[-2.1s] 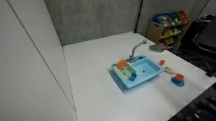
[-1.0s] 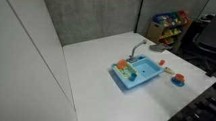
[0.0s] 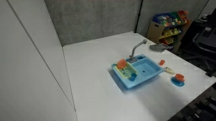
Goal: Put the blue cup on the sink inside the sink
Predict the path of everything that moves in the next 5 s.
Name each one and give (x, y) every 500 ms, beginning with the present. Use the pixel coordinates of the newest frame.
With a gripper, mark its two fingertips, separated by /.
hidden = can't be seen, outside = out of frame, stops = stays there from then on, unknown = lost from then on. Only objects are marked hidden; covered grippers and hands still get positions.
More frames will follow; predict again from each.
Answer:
gripper: outside/(205, 37) (199, 38)/(188, 39) (199, 39)/(187, 40) (190, 39)/(179, 43) (173, 44)/(163, 50) (158, 52)/(149, 57) (155, 54)/(146, 59) (152, 55)/(143, 60) (144, 63)/(135, 67) (140, 67)/(131, 72) (138, 71)/(130, 76)

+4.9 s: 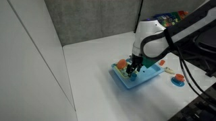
blue cup: (133, 77) (133, 77) (133, 77) (133, 77) (133, 74) (134, 67) (137, 65) (140, 63) stops
gripper: (138, 71)/(130, 76) (138, 71)/(129, 76) (138, 72)/(130, 77) (135, 75)/(131, 78) (134, 73)/(130, 75) (137, 64)/(133, 66) (142, 60)/(138, 61) (144, 60)/(140, 61) stops

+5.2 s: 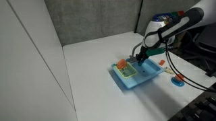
blue cup: (140, 63) (140, 65) (140, 67) stops
gripper: (142, 62)/(139, 63) (142, 65)/(139, 65) (142, 66)/(139, 67) (142, 67)/(139, 68) (145, 66)/(137, 67) (146, 62)/(138, 64) (150, 59)/(141, 61) (156, 57)/(147, 59) (165, 53)/(155, 55) (175, 43)/(163, 45) (186, 36)/(173, 39)

